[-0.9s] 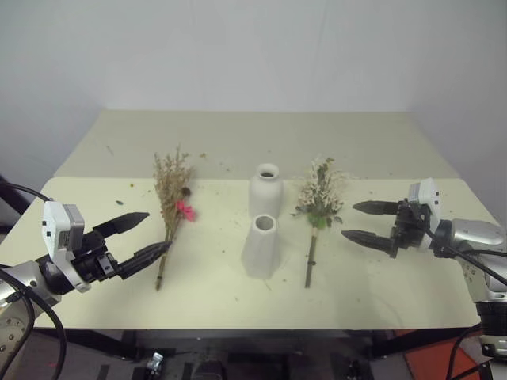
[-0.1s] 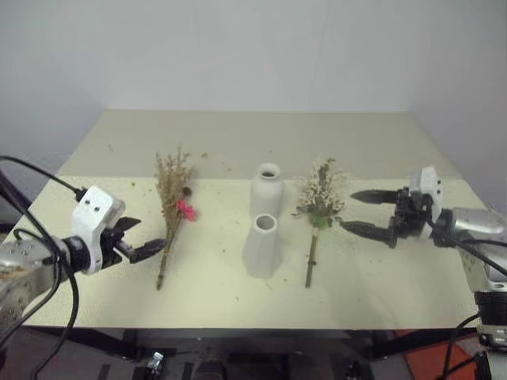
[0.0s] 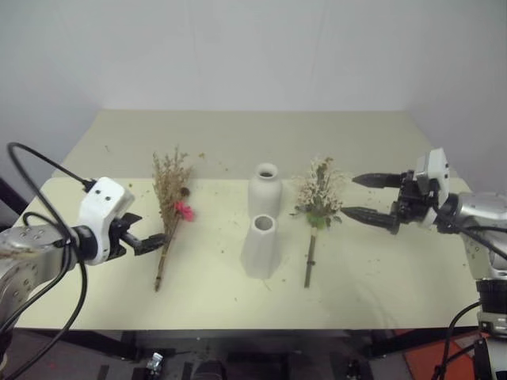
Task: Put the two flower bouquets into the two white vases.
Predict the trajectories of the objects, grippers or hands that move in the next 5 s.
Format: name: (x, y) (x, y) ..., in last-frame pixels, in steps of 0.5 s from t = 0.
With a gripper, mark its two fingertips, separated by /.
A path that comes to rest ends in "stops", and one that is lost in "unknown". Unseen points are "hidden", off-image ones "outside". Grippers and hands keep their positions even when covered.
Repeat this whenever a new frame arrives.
dried brown bouquet with pink flower: (172, 206) (172, 206) (171, 206) (167, 101) (210, 89) (253, 77) (280, 87) (276, 97) (272, 107) stops
white flower bouquet with rose: (318, 211) (318, 211) (318, 211) (318, 211) (318, 211) (318, 211) (318, 211) (318, 211) (318, 211) (317, 210) (310, 203)
left gripper: (143, 218)/(169, 237) (154, 227)/(173, 243) (158, 232)/(165, 236) (170, 159)/(177, 161) (213, 145)/(219, 147) (256, 130)/(261, 133) (274, 136)/(279, 143) (244, 154)/(248, 177) (214, 171)/(218, 211) (202, 196)/(203, 243) (200, 201)/(200, 249)
right gripper: (352, 180)/(340, 209) (341, 161)/(335, 198) (339, 162)/(334, 199) (334, 165)/(328, 203) (338, 172)/(329, 208) (342, 178)/(330, 212) (342, 186)/(330, 217) (330, 205)/(321, 227) (318, 223)/(312, 236) (317, 234)/(296, 240) (316, 226)/(306, 230)

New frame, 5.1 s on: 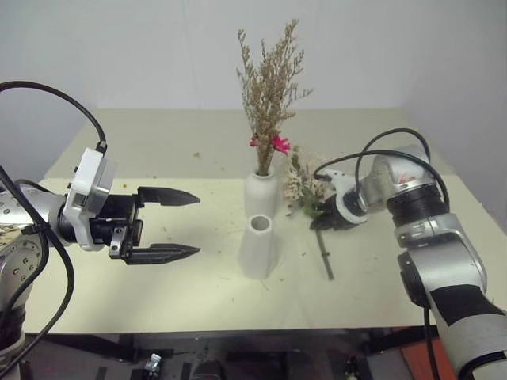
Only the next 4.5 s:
white flower bouquet with rose: (309, 202) (381, 111) (368, 51) (305, 75) (288, 85) (282, 95) (275, 111) (274, 127) (276, 142) (278, 150)
left gripper: (200, 200)/(200, 249) (200, 195)/(200, 241) (189, 202)/(189, 242) (187, 204)/(189, 245) (188, 204)/(189, 245) (189, 206)/(191, 247) (189, 207)/(191, 248) (184, 208)/(187, 247) (175, 208)/(181, 246) (164, 209)/(174, 245)
right gripper: (315, 224)/(310, 227) (354, 154)/(352, 158) (326, 98)/(328, 105) (274, 141)/(273, 146) (261, 161)/(260, 165) (257, 169)/(257, 173) (255, 184)/(255, 188) (277, 187)/(272, 199) (312, 189)/(305, 209) (339, 192)/(330, 217)

